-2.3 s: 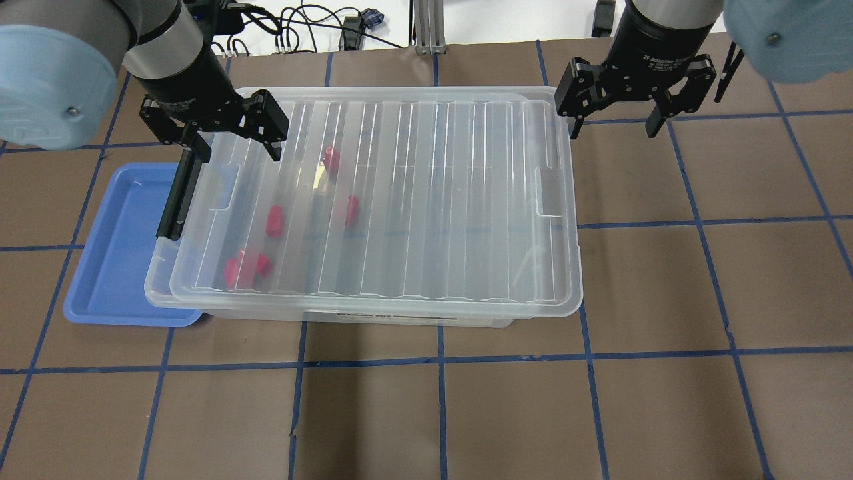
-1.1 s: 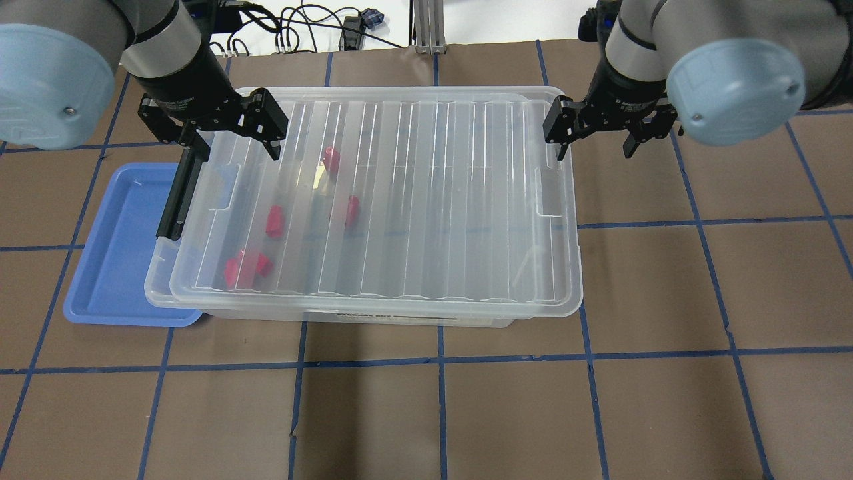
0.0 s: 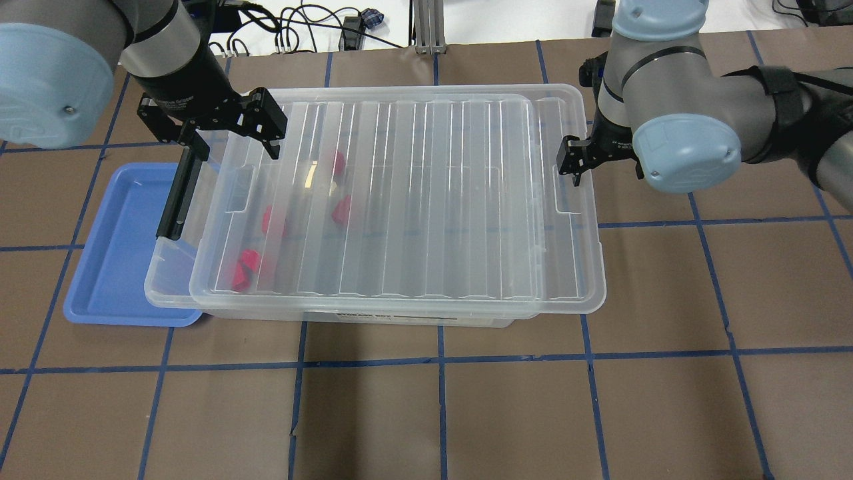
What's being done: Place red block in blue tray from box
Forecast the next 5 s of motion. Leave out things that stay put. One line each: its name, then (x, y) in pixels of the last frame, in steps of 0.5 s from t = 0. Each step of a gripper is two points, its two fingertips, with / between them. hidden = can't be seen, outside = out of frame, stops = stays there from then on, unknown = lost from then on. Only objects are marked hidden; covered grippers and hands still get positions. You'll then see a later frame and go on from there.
clear plastic lid: (405, 196) (457, 194) (486, 196) (500, 197) stops
robot's left gripper: (210, 156)/(275, 153) (207, 155)/(272, 153) (198, 144)/(264, 141) (221, 158)/(280, 155) (227, 167)/(280, 160) (240, 189)/(290, 181) (247, 201)/(295, 192) (250, 211)/(298, 204) (247, 219)/(294, 213) (253, 231)/(298, 225) (258, 233)/(301, 229)
robot's right gripper: (580, 178)/(638, 172) (635, 168)/(696, 165) (677, 171)/(742, 174) (671, 150)/(737, 153) (603, 136)/(671, 135) (590, 143)/(658, 141) stops

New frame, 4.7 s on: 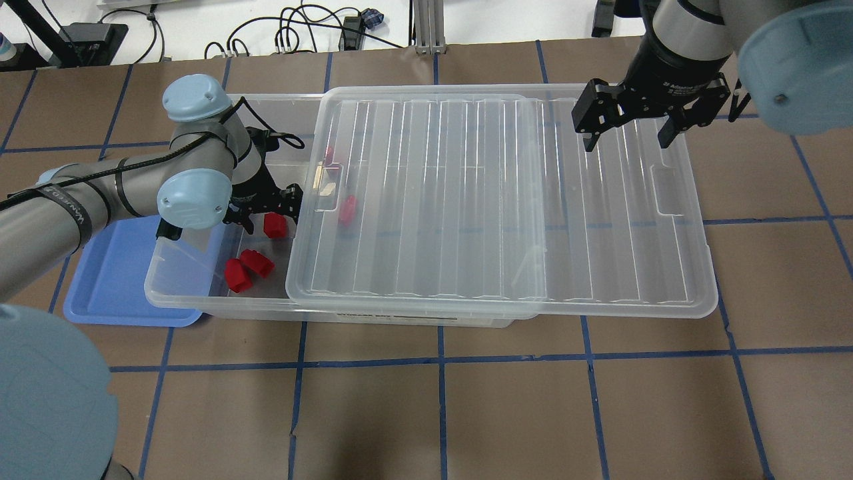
clear plastic lid: (500, 197) (500, 197) (500, 197) (500, 197) (500, 197) (500, 197) (500, 197) (500, 197) (500, 197) (470, 197) (431, 197)
red block: (275, 221) (271, 216) (267, 210) (214, 182) (157, 159) (137, 191) (131, 212) (138, 222) (145, 232) stops
robot's left gripper: (255, 231)/(300, 226) (260, 234)/(299, 230) (264, 225)/(281, 224) (238, 180)/(257, 178) (138, 168)/(159, 166) (104, 203)/(122, 202) (131, 229)/(147, 228) (119, 220)/(148, 219) (92, 164)/(146, 162) (160, 131)/(222, 131) (199, 160)/(264, 161)
robot's right gripper: (590, 143)/(659, 140) (590, 143)/(659, 140) (591, 142)/(659, 140) (591, 142)/(659, 140) (596, 140)/(664, 137) (640, 134)/(708, 130) (726, 133)/(794, 127) (739, 170)/(802, 166) (711, 201)/(770, 200) (690, 199)/(748, 199) (648, 195)/(705, 194)

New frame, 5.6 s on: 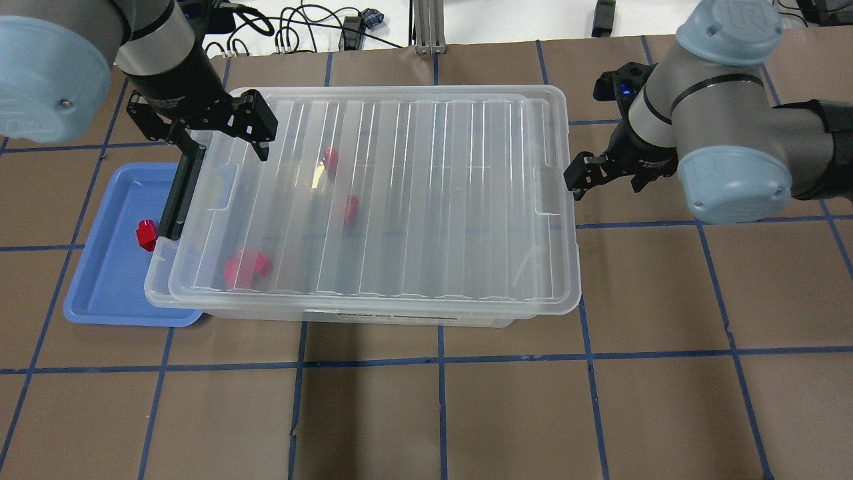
robot's left gripper: (198, 155)/(263, 155) (198, 149)/(263, 149) (190, 152)/(254, 147) (184, 153)/(249, 145) (175, 152)/(242, 144) (185, 150)/(253, 145) (196, 151)/(263, 148) (189, 154)/(256, 149) stops
robot's right gripper: (579, 191)/(633, 185) (584, 173)/(641, 165) (589, 134)/(656, 131) (588, 136)/(657, 134) stops

